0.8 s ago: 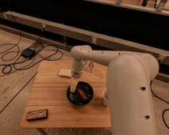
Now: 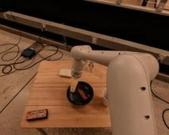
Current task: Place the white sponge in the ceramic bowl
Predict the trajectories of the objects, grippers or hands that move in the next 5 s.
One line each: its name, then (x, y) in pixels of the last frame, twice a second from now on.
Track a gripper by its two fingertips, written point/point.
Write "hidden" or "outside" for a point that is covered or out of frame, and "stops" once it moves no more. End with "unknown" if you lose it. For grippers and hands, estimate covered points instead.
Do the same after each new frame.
robot's right gripper: (72, 93)/(74, 81) (72, 93)/(74, 81) (72, 93)/(74, 81) (72, 93)/(74, 81) (72, 93)/(74, 81) (72, 93)/(74, 81) (70, 88)/(71, 76) (68, 80)/(69, 68) (67, 79)/(69, 66) (65, 82)/(66, 69) (64, 81)/(64, 69)

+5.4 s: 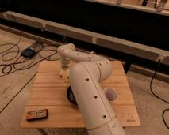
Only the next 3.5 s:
white sponge: (66, 74) (68, 73) (70, 72) (72, 75) (74, 77) (76, 80) (78, 84) (78, 86)
robot's right gripper: (64, 80)/(64, 70) (64, 77)/(64, 73) (66, 74)/(66, 73) (68, 74)/(68, 73) (70, 78)/(70, 77) (74, 86)/(75, 82) (75, 93)/(76, 82) (75, 94)/(76, 81)

